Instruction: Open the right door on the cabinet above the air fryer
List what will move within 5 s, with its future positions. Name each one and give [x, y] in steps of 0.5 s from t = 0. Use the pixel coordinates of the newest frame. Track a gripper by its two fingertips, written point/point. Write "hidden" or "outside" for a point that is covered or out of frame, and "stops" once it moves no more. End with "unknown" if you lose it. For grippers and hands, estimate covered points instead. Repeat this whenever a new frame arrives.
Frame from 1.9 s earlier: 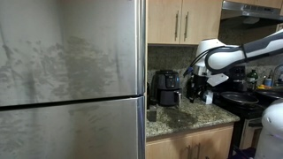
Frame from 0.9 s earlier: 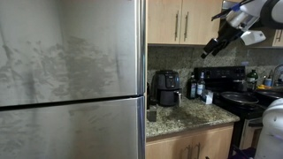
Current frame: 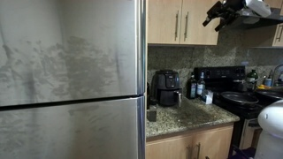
gripper: [216, 30]/[204, 26] [213, 7]/outside [213, 6]/outside [213, 3]/outside [216, 14]/[204, 12] [212, 17]/[201, 17] [204, 22]/[194, 23] [198, 20]/[187, 19] [196, 20]/[186, 19] stops

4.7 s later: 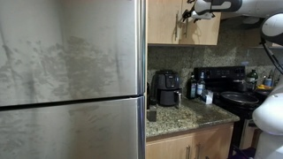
light wooden cabinet door: [200, 22] [200, 22] [201, 22] [201, 22] [205, 21] [213, 21] [223, 20] [229, 20] [235, 20] stops
gripper: [194, 21]/[184, 20] [193, 21]/[186, 21] [188, 21]/[187, 20] [190, 20]/[188, 20] [198, 17]/[196, 17] [212, 14]/[210, 14] [247, 12]/[244, 12] outside outside/[278, 50] [266, 53]/[246, 51] [264, 34]/[246, 29]

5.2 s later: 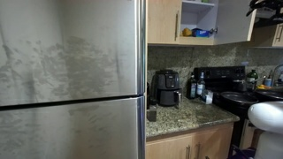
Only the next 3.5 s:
light wooden cabinet door: [235, 20] [235, 20] [235, 20] [236, 20] [238, 20] [240, 20] [243, 21] [246, 21]
gripper: [267, 21]/[249, 15] [260, 23]/[243, 16] [245, 10]/[234, 1] [243, 6]/outside [242, 8]/outside [253, 5]/outside [277, 14]/[279, 2] [260, 24]/[259, 15]

